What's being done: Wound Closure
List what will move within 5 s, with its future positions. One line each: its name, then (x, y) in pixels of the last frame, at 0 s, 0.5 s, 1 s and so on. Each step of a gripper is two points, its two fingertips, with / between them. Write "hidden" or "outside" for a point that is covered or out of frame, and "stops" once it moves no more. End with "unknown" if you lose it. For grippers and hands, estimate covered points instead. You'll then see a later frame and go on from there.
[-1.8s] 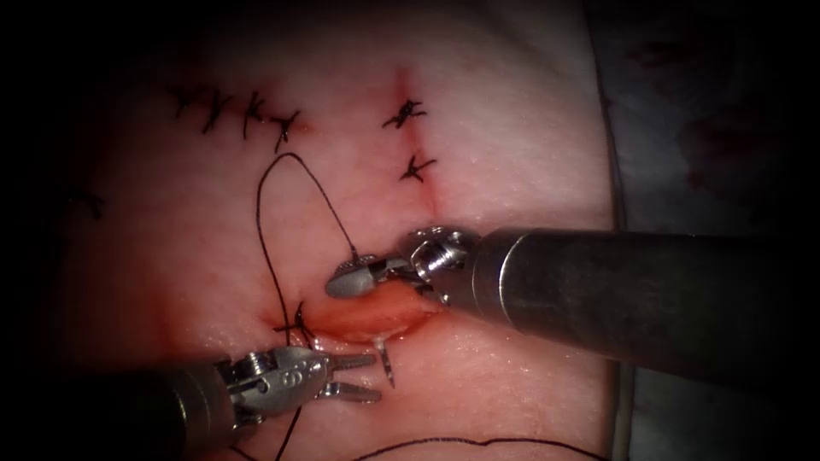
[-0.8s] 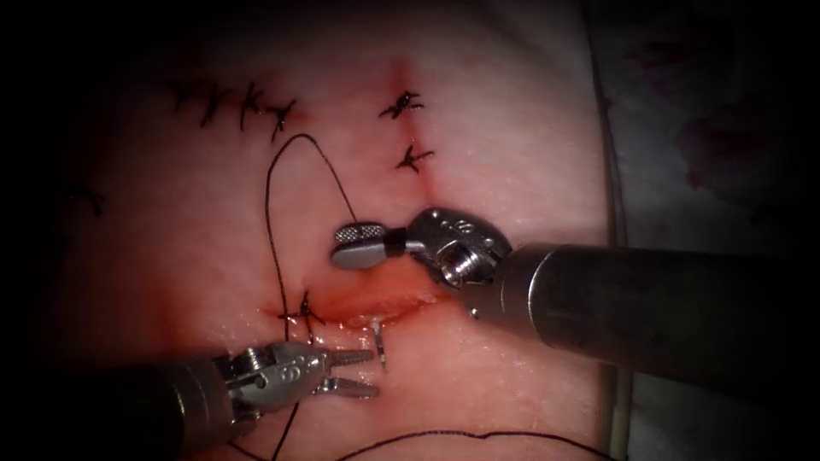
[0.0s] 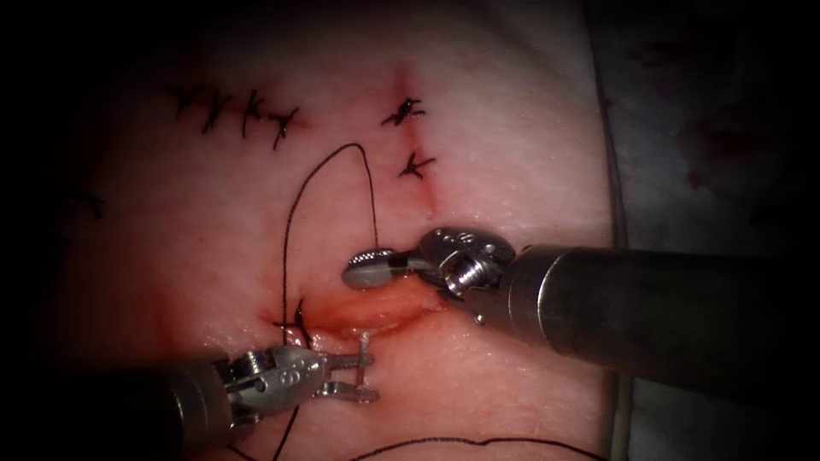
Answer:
curved metal suture needle: (368, 320) (365, 316) (371, 308) (378, 303) (385, 301) (388, 297) (389, 319) (391, 359) (396, 405) (360, 224) (351, 122)
black suture thread: (328, 336) (317, 332) (323, 330) (328, 329) (331, 327) (329, 329) (327, 340) (330, 355) (336, 365) (331, 397) (341, 382)
left gripper: (374, 360)/(378, 397) (363, 367)/(360, 393) (360, 351)/(358, 386) (371, 337)/(372, 376) (395, 323)/(395, 371) (407, 327)/(407, 356) (409, 348)/(411, 365) (407, 376)/(409, 394) (402, 417)/(404, 437) (373, 265)/(375, 292) (369, 159)/(373, 187)
right gripper: (347, 262)/(342, 278) (381, 242)/(378, 281) (454, 190)/(451, 225) (454, 198)/(451, 233) (453, 201)/(449, 235) (451, 202)/(446, 236) (447, 204)/(442, 238) (443, 207)/(439, 240) (443, 209)/(438, 243) (443, 211)/(437, 248) (443, 214)/(437, 251)

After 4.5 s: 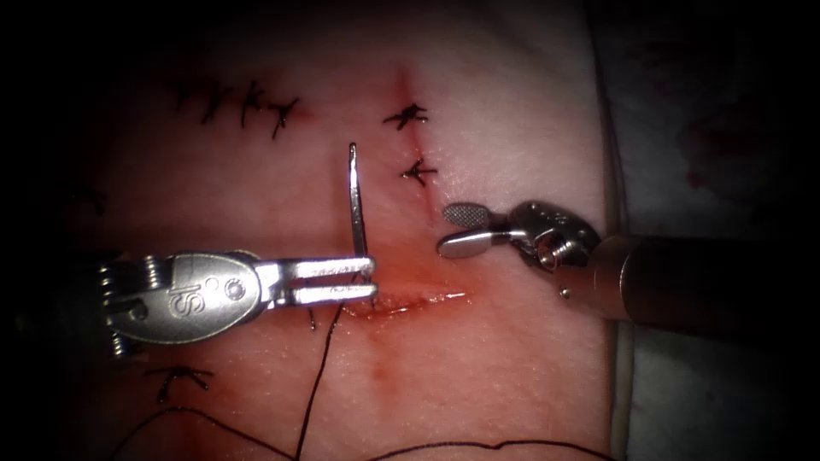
curved metal suture needle: (360, 224) (351, 122) (371, 223) (385, 288) (385, 295) (383, 297) (388, 304) (394, 310) (397, 317) (395, 325) (417, 308)
black suture thread: (331, 397) (341, 382) (344, 367) (347, 359) (346, 359) (344, 359) (346, 359) (347, 359) (348, 359) stops
left gripper: (373, 265)/(375, 292) (369, 159)/(373, 187) (391, 272)/(393, 295) (406, 345)/(407, 367) (412, 355)/(412, 376) (417, 357)/(416, 379) (420, 363)/(420, 384) (424, 369)/(423, 390) (427, 377)/(425, 398) (427, 388)/(424, 409) (398, 352)/(401, 395)
right gripper: (443, 211)/(437, 248) (443, 214)/(437, 251) (448, 233)/(447, 258) (426, 250)/(429, 268) (387, 258)/(391, 276) (381, 263)/(387, 281) (371, 269)/(380, 287) (362, 275)/(373, 294) (357, 286)/(367, 303) (357, 303)/(363, 313) (383, 277)/(386, 285)

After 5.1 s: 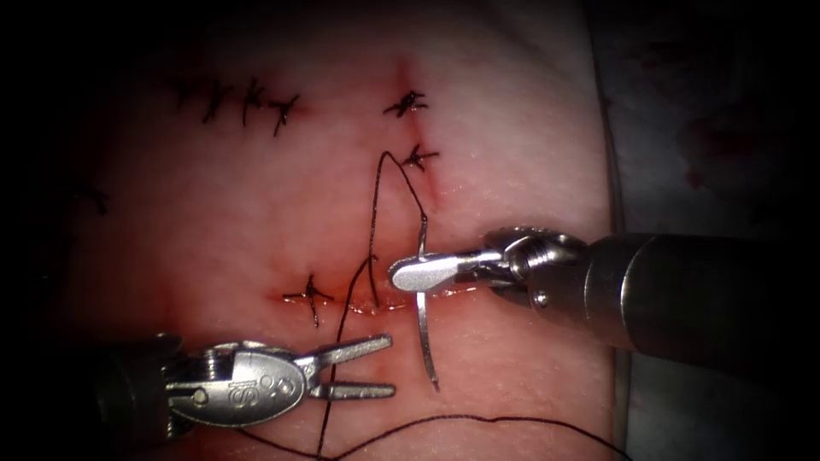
curved metal suture needle: (423, 303) (422, 299) (422, 295) (415, 301) (395, 273) (396, 266) (391, 284) (386, 301) (380, 296) (379, 288) (369, 275)
black suture thread: (354, 353) (354, 352) (354, 351) (354, 355) (346, 364) (341, 366) (340, 366) (338, 366) (343, 361) stops
left gripper: (391, 342)/(395, 391) (378, 327)/(376, 355) (365, 311)/(357, 319) (361, 306)/(354, 316) (355, 321)/(346, 332) (374, 312)/(359, 325) (372, 311)/(357, 324) (369, 309)/(356, 323) (358, 299)/(350, 311) (371, 322)/(374, 337) (382, 358)/(383, 370)
right gripper: (389, 270)/(392, 278) (391, 259)/(393, 270) (393, 247)/(395, 261) (386, 251)/(387, 266) (375, 214)/(372, 233) (381, 206)/(377, 227) (374, 228)/(369, 248) (366, 250)/(361, 270) (367, 254)/(362, 274) (364, 235)/(357, 256) (355, 226)/(349, 245)

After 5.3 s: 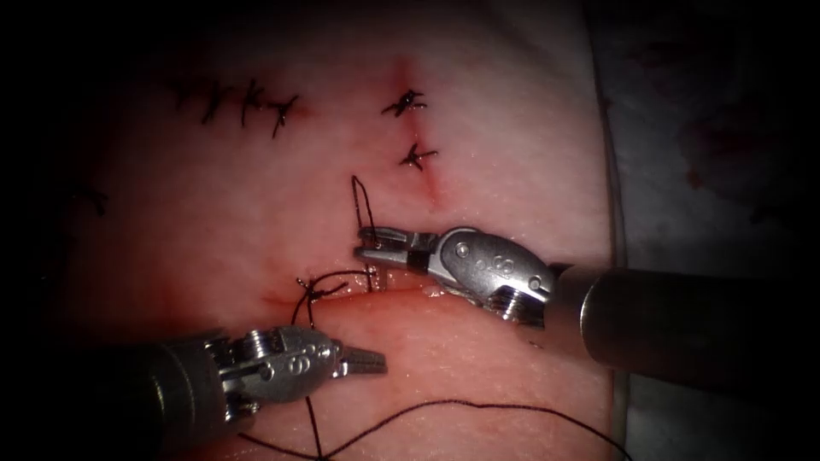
curved metal suture needle: (373, 279) (372, 294) (378, 284) (384, 272) (387, 269) (388, 272) (381, 285) (371, 306) (366, 316) (363, 307) (364, 307)
left gripper: (384, 357)/(386, 370) (384, 361)/(387, 374) (388, 369)/(390, 382) (391, 377)/(393, 390) (393, 382)/(393, 395) (393, 386)/(393, 398) (387, 394)/(387, 406) (383, 405)/(383, 417) (375, 401)/(375, 414) (360, 396)/(359, 409) (359, 393)/(359, 407)
right gripper: (359, 233)/(355, 254) (355, 257)/(351, 278) (357, 242)/(353, 260) (359, 224)/(356, 240) (360, 221)/(357, 234) (359, 225)/(356, 234) (351, 241)/(347, 249) (340, 271)/(338, 278) (332, 289)/(329, 296) (332, 274)/(323, 289) (359, 259)/(338, 289)

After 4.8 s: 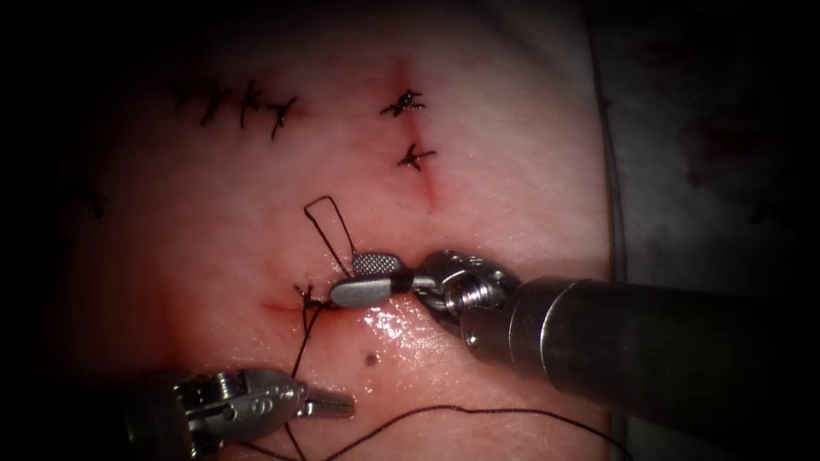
curved metal suture needle: (363, 307) (366, 307) (369, 307) (372, 307) (379, 319) (377, 320) (346, 314) (267, 272) (183, 230) (175, 270) (167, 276)
black suture thread: (328, 366) (331, 366) (333, 366) (336, 366) (345, 381) (349, 391) (349, 392) (339, 374) (319, 354) (313, 359) (303, 371)
left gripper: (354, 401)/(354, 414) (370, 379)/(371, 394) (386, 356)/(388, 374) (402, 334)/(405, 355) (401, 320)/(405, 333) (399, 292)/(402, 303) (356, 280)/(355, 297) (254, 259)/(252, 295) (150, 222)/(159, 271) (133, 265)/(142, 319) (116, 253)/(127, 316)
right gripper: (352, 262)/(331, 295) (372, 251)/(354, 278) (392, 239)/(378, 261) (413, 227)/(401, 245) (408, 236)/(403, 243) (407, 241)/(403, 247) (411, 244)/(407, 251) (418, 246)/(410, 275) (392, 273)/(376, 340) (368, 291)/(353, 336) (377, 299)/(358, 348)

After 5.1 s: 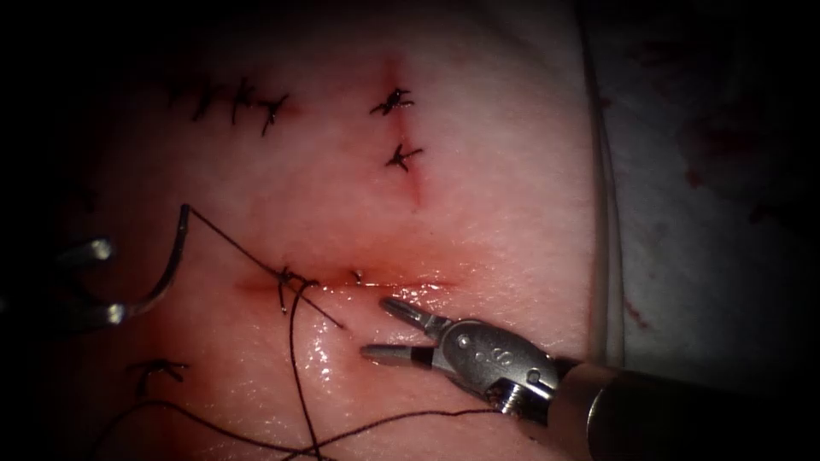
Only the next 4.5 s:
curved metal suture needle: (164, 275) (199, 352) (210, 359) (214, 364) (219, 369) (150, 317) (42, 256) (32, 257) (54, 266) (82, 284)
black suture thread: (301, 374) (313, 387) (315, 389) (325, 395) (336, 401) (327, 387) (310, 365) (309, 360) (314, 358) (319, 367)
left gripper: (111, 247)/(123, 312) (167, 393)/(178, 448) (179, 406)/(192, 458) outside outside outside (40, 313)/(48, 348) (33, 316)/(39, 351) (55, 325)/(65, 360) (87, 344)/(95, 378)
right gripper: (381, 301)/(360, 352) (373, 303)/(354, 370) (338, 296)/(320, 362) outside outside outside (404, 331)/(389, 416) (377, 323)/(370, 383) (366, 341)/(364, 351) outside

